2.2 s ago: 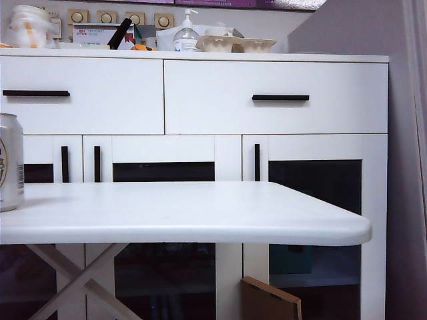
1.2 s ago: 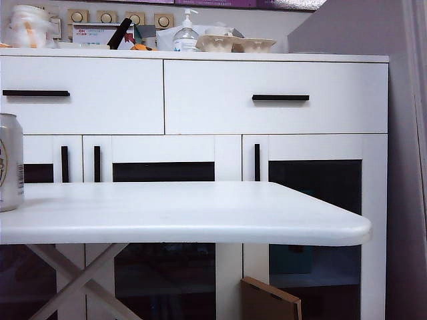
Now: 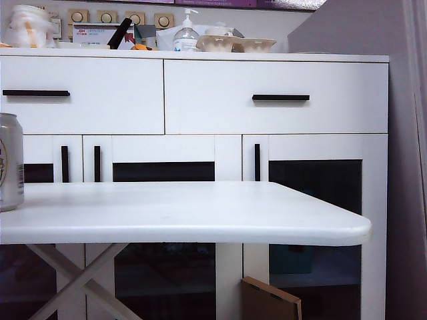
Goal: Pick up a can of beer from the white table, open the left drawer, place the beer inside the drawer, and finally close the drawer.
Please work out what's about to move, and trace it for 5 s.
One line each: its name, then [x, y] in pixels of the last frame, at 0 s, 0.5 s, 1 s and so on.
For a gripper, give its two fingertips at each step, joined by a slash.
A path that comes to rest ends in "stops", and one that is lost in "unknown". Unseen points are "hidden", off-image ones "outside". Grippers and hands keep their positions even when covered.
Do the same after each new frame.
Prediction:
silver beer can: [3, 163] [3, 163] [4, 162] [9, 162] [16, 162] [35, 154] [90, 136] [170, 120] [219, 142] [224, 159] [224, 161]
left gripper: outside outside [25, 85]/[0, 102] [37, 112]/[0, 126] [46, 144]/[7, 149] [62, 137]/[24, 143] [112, 117]/[74, 128] [189, 94]/[154, 110] [243, 121]/[202, 132] [248, 128]/[206, 138] [234, 62]/[191, 78]

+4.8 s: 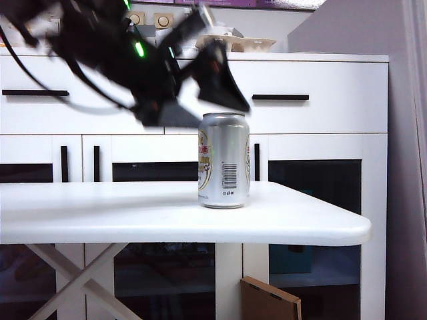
silver beer can: [224, 161] [224, 161] [224, 161] [224, 161] [224, 161] [224, 161] [222, 161] [233, 123] [252, 30] hidden hidden
left gripper: [249, 109]/[204, 125] [218, 8]/[177, 25] outside outside outside outside outside outside outside outside outside
right gripper: outside outside outside [207, 25]/[262, 46] [187, 91]/[240, 102] [186, 131]/[243, 138] [187, 153]/[246, 157] [203, 114]/[254, 118] [223, 17]/[276, 24] outside outside

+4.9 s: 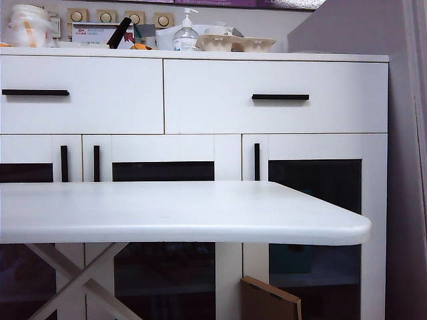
white drawer with black handle: [81, 95] [81, 95] [81, 95] [81, 95] [81, 95] [81, 95] [81, 95] [81, 95] [81, 92] [83, 88] [81, 83]
left gripper: outside [34, 27]/[28, 69] [48, 47]/[44, 86] [50, 64]/[46, 100] [51, 72]/[49, 107] [52, 83]/[52, 99] [53, 89]/[52, 95] [53, 89]/[52, 95] [47, 87]/[46, 93] [40, 82]/[39, 90] [25, 76]/[24, 84]

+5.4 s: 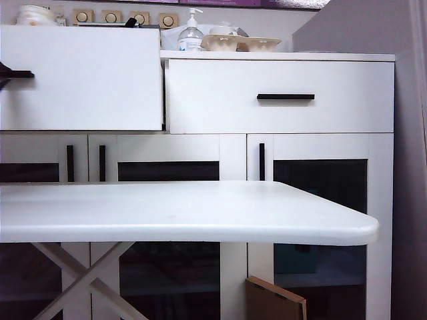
white drawer with black handle: [80, 79] [79, 70] [78, 65] [77, 63] [77, 63] [76, 63] [74, 63] stops

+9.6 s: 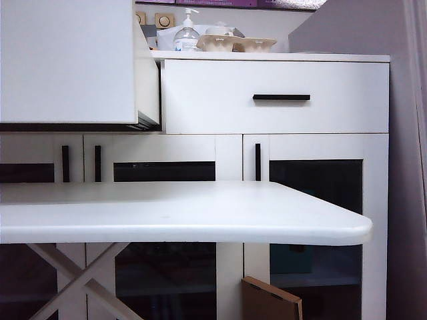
white drawer with black handle: [73, 63] [73, 63] [73, 63] [73, 63] [73, 64] [74, 64] [75, 65] [76, 66] [76, 69] [77, 73] [77, 75]
left gripper: outside outside outside outside outside outside [1, 22]/[0, 22] [8, 35]/[3, 35] [17, 37]/[10, 37] [28, 34]/[20, 34] [34, 48]/[27, 48]

